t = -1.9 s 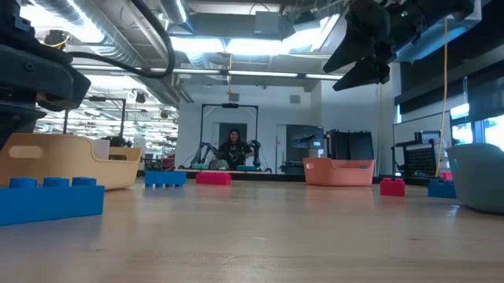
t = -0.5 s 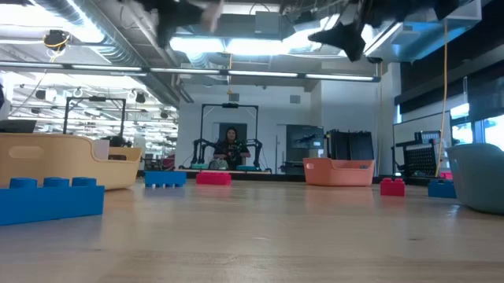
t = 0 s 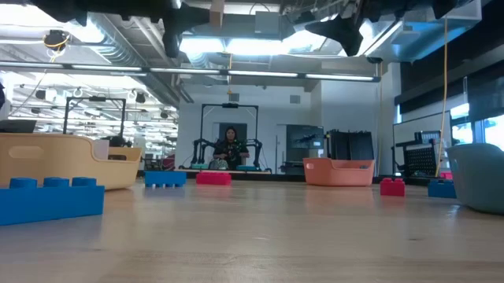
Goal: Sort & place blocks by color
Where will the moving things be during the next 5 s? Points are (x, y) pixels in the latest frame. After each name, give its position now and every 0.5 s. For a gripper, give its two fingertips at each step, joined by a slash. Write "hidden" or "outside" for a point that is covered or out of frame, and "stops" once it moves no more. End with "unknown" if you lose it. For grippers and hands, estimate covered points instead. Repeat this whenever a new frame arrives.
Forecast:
tan wooden block: (217, 13) (203, 17) (72, 91) hidden hidden hidden hidden hidden hidden hidden hidden
robot's left gripper: (224, 11)/outside (213, 24)/(212, 8) (83, 94)/(63, 87) (76, 143)/(53, 142) (90, 143)/(50, 139) (183, 42)/(172, 23) (220, 33)/(224, 10) (220, 38)/(224, 16) (199, 110)/(208, 103) (167, 168)/(172, 174) (168, 170)/(174, 174)
robot's right gripper: outside/(306, 29) outside/(306, 30) outside/(307, 36) (310, 4)/(309, 42) stops

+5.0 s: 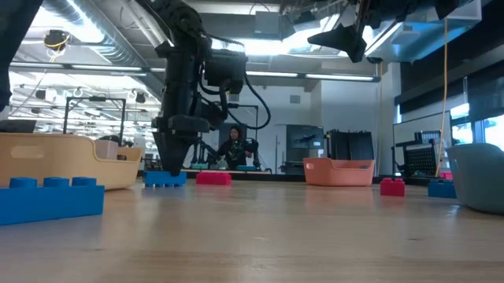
blue toy brick: (165, 179) (165, 179) (165, 179) (175, 167) (250, 52) (267, 62) (277, 67) (287, 67) (310, 69) (333, 70) (337, 59)
robot's left gripper: (168, 170)/(174, 174) (165, 173)/(173, 176) (159, 184)/(166, 187) (177, 171)/(179, 171) (256, 61)/(259, 52) (279, 73)/(282, 64) (284, 77)/(288, 68) (283, 77)/(287, 68) (283, 77)/(287, 65) (244, 52)/(247, 36) (218, 15)/outside
robot's right gripper: (309, 2)/(308, 41) (309, 2)/(308, 41) (309, 3)/(309, 42) (308, 6)/(309, 43) (306, 1)/(305, 38) (292, 23)/(289, 54) (284, 34)/(279, 64) (279, 39)/(275, 61) (282, 46)/(279, 60) (334, 56)/(331, 67) (345, 26)/(344, 39)

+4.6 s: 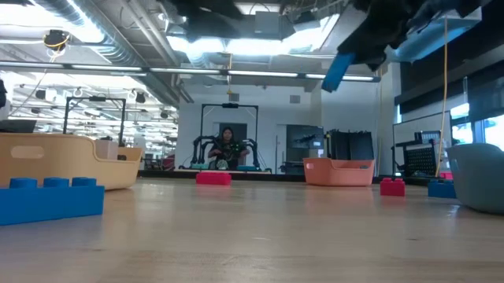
blue toy brick: (338, 71) (336, 57) (335, 42) (334, 96) (346, 155) (347, 159) (347, 163) stops
robot's left gripper: (240, 36)/(244, 20) (215, 15)/outside (214, 15)/outside (213, 18)/outside (213, 15)/outside (213, 14)/outside (213, 14)/outside (213, 16)/outside (215, 11)/outside stops
robot's right gripper: (340, 52)/(337, 62) (344, 26)/(342, 39) (339, 27)/(338, 40) (331, 90)/(335, 92) (339, 151)/(344, 149) (342, 162)/(348, 158) (333, 138)/(346, 137) (328, 62)/(333, 89) outside/(327, 33) stops

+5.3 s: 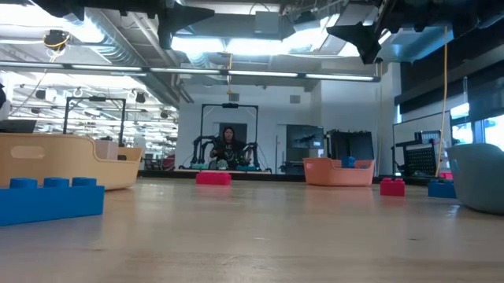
blue toy brick: (446, 189) (446, 189) (446, 189) (446, 189) (446, 189) (446, 189) (446, 189) (446, 189) (446, 189) (431, 167) (370, 86)
robot's left gripper: (215, 12)/outside (215, 12)/outside (215, 12)/outside (215, 12)/outside (215, 12)/outside (215, 12)/outside (214, 14)/outside (214, 16)/outside (213, 17)/outside stops
robot's right gripper: outside/(327, 30) outside/(327, 30) outside/(327, 30) outside/(327, 37) (362, 66)/(374, 104) (436, 125)/(453, 138) (443, 158)/(456, 167) (435, 176)/(443, 177) (445, 194)/(449, 188) (443, 184)/(444, 183) (339, 61)/(342, 75)

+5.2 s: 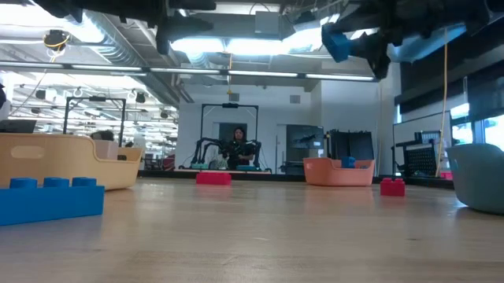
blue toy brick: (336, 42) (328, 61) (341, 133) hidden hidden hidden hidden hidden hidden hidden hidden
robot's left gripper: (214, 25)/(216, 7) (214, 26)/(216, 8) (214, 26)/(216, 8) (213, 26)/(216, 9) (213, 27)/(216, 9) (215, 22)/(216, 1) (215, 21)/outside (215, 21)/outside (215, 20)/outside (215, 19)/outside (145, 34)/(137, 4)
robot's right gripper: (327, 34)/(328, 49) (318, 61)/(324, 69) (332, 133)/(340, 134) (332, 165)/(341, 165) (326, 165)/(346, 165) (318, 85)/(332, 103) outside/(327, 38) (327, 4)/(326, 43) (328, 0)/(326, 41) (328, 1)/(326, 41) (329, 5)/(327, 44)

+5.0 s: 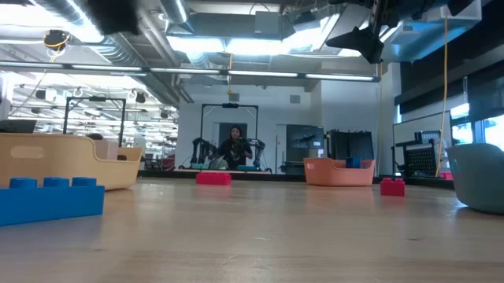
long blue toy brick: (47, 201) (47, 201) (47, 201) (47, 201) (47, 201) (46, 196) (94, 145) (177, 65) (232, 9) (239, 6) (259, 15)
robot's left gripper: (145, 34)/(137, 4) (23, 130)/(37, 112) (97, 158)/(120, 152) (70, 164)/(98, 160) (58, 201)/(88, 207) (41, 218)/(59, 226) (150, 114)/(155, 110) (233, 41)/(236, 28) (239, 15)/outside (243, 7)/outside (268, 23)/(270, 9)
robot's right gripper: (329, 5)/(327, 44) (330, 7)/(327, 45) (334, 18)/(332, 54) (336, 22)/(334, 57) (336, 22)/(334, 57) (336, 22)/(334, 57) (335, 20)/(333, 55) (331, 10)/(328, 47) (327, 2)/(323, 38) (305, 15)/(304, 51) (269, 14)/(269, 53)

